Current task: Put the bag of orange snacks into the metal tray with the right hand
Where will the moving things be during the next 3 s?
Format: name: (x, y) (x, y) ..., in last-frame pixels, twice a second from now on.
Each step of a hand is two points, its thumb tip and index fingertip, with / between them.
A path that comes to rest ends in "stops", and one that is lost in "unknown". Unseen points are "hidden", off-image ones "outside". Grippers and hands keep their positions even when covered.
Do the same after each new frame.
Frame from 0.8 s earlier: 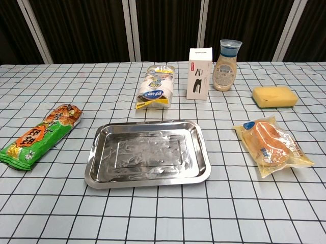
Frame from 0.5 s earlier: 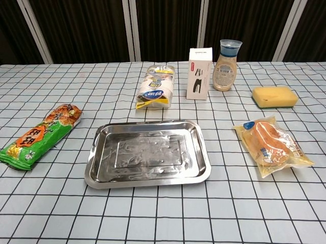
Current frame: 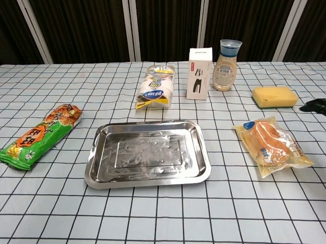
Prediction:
clear yellow bag with orange bun: (271, 145) (271, 145) (269, 144) (262, 138) (236, 120) (171, 131) (154, 145)
right silver robot hand: (325, 159)/(299, 109) (298, 167)/(269, 115) (278, 166)/(251, 123) (270, 154)/(247, 125) (245, 135)/(220, 105) (178, 146)/(155, 115) (163, 155)/(135, 102)

